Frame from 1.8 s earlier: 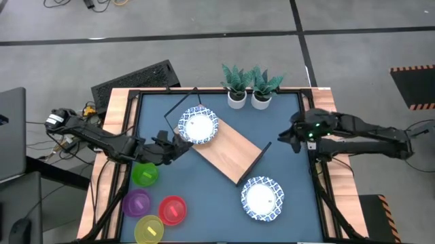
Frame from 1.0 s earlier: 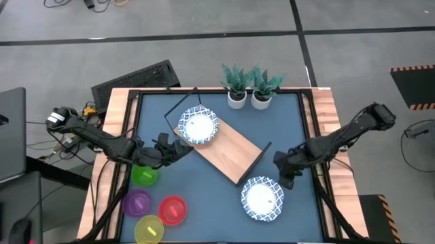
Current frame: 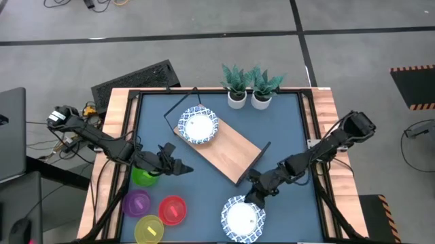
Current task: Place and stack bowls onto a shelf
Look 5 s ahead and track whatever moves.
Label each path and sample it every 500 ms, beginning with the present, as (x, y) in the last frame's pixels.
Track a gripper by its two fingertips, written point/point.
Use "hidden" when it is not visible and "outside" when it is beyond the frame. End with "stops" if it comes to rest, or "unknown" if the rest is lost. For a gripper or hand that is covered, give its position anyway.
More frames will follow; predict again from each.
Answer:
blue patterned white plate: (243, 219) (243, 219) (233, 218) (228, 217) (226, 217) stops
robot's left gripper: (189, 169)/(193, 170) (189, 169)/(193, 170) (189, 169)/(193, 170) (189, 171)/(193, 173) (194, 180)/(196, 185) (197, 191)/(200, 196) (205, 192)/(209, 198) (207, 196)/(211, 203) (209, 199)/(212, 204) stops
robot's right gripper: (243, 204)/(244, 200) (272, 214)/(272, 214) (269, 228)/(269, 228) (245, 204)/(245, 204) (255, 205)/(256, 204) (265, 186)/(265, 186) (274, 195)/(274, 194) (276, 200)/(276, 199) stops

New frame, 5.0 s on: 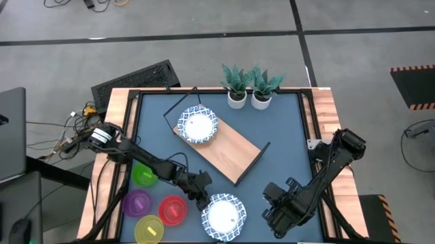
blue patterned white plate: (224, 217) (217, 208) (209, 169) (201, 130) (199, 118) (199, 122) stops
robot's left gripper: (210, 202)/(210, 202) (207, 195)/(207, 195) (193, 175)/(193, 175) (177, 117)/(177, 117) (186, 123)/(186, 123) (183, 128)/(183, 128) (182, 129)/(182, 128) (182, 134)/(184, 131) (181, 142)/(183, 139) (170, 159)/(172, 165) (162, 161)/(165, 170)
robot's right gripper: (274, 199)/(274, 199) (273, 199)/(274, 199) (273, 198)/(273, 198) (269, 193)/(269, 193) (267, 190)/(267, 189) stops

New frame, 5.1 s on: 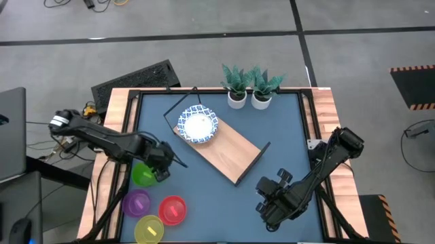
green bowl: (145, 174) (141, 176) (140, 174) (147, 171) (154, 168) (169, 160) (198, 146) (222, 145) (226, 148) stops
robot's left gripper: (161, 162)/(165, 170) (156, 171)/(164, 176) (151, 171)/(160, 176) (151, 177)/(159, 182) (157, 177)/(157, 177) (176, 170)/(176, 170) (199, 161)/(199, 161) (216, 157)/(216, 157) (220, 158)/(220, 158) stops

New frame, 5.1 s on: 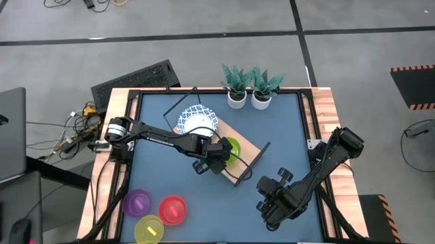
purple bowl: (137, 203) (137, 203) (137, 203) (137, 203) (137, 203) (137, 203) (137, 203) (138, 202) (139, 201) (141, 200) (150, 185)
robot's left gripper: (220, 159)/(220, 159) (221, 158)/(219, 160) (221, 152)/(216, 160) (186, 162)/(181, 171) (158, 177)/(152, 187) (148, 184)/(144, 194) (141, 215)/(140, 225) (130, 218)/(128, 228) (136, 214)/(133, 223) (137, 216)/(137, 216) (141, 204)/(141, 205)

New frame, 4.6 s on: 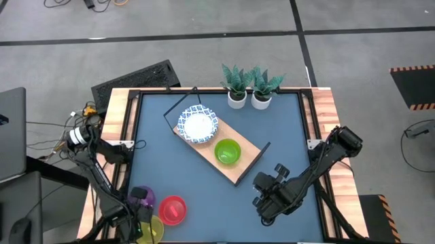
purple bowl: (141, 199) (153, 182) (164, 165) (189, 142) (216, 138) (226, 145) (226, 149) (227, 151) stops
robot's left gripper: (138, 215)/(138, 215) (143, 200)/(143, 200) (164, 178)/(164, 178) (186, 155)/(186, 155) (211, 150)/(211, 150) (218, 155)/(218, 155) (216, 156)/(216, 156) (217, 156)/(217, 156) (218, 157)/(217, 158) (218, 152)/(215, 156) (190, 173)/(187, 178)

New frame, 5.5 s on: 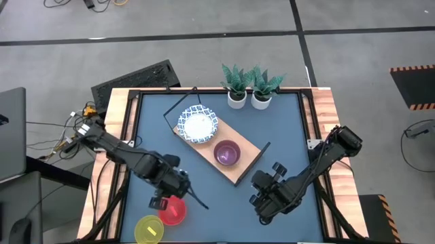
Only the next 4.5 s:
yellow bowl: (149, 230) (149, 230) (149, 230) (148, 231) (144, 230) (150, 212) (170, 173) (188, 155) (205, 137) (218, 134)
robot's left gripper: (172, 185)/(170, 192) (154, 207)/(152, 213) (145, 216)/(144, 222) (146, 219)/(145, 225) (143, 221)/(143, 221) (139, 213)/(139, 213) (161, 169)/(161, 169) (182, 153)/(182, 153) (199, 135)/(199, 135) (218, 123)/(218, 123)

